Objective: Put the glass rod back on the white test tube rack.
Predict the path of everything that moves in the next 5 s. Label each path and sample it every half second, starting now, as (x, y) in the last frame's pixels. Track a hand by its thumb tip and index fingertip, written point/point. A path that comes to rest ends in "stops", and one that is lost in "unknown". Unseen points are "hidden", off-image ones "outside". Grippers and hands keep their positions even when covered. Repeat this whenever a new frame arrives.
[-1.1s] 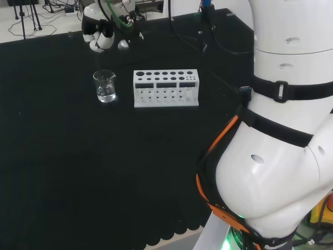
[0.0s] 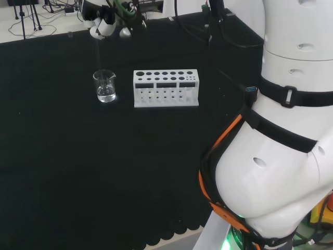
glass rod: (99, 56) (106, 48) (114, 42) (124, 40) (132, 37) (135, 37) (139, 40) (139, 41) (140, 44) (140, 48) (138, 53)
five-fingered robot hand: (96, 36)/(94, 27) (104, 28)/(102, 19) (112, 20)/(110, 12) (121, 19)/(120, 10) (130, 17)/(129, 8) (134, 17)/(133, 8) (137, 20)/(137, 11) (138, 22)/(137, 12) (138, 24)/(138, 14) (139, 28)/(138, 19) (136, 33)/(136, 24)

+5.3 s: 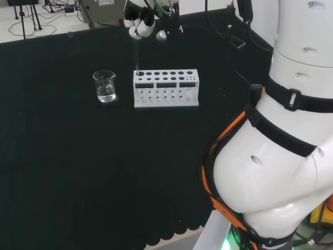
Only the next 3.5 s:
glass rod: (136, 55) (136, 57) (136, 61) (136, 62) (137, 64) (138, 66) (139, 67) (140, 68)
five-fingered robot hand: (135, 36)/(134, 27) (135, 39)/(134, 29) (135, 42)/(135, 32) (135, 44)/(134, 34) (134, 46)/(134, 36) (137, 49)/(135, 38) (140, 52)/(137, 41) (143, 55)/(139, 42)

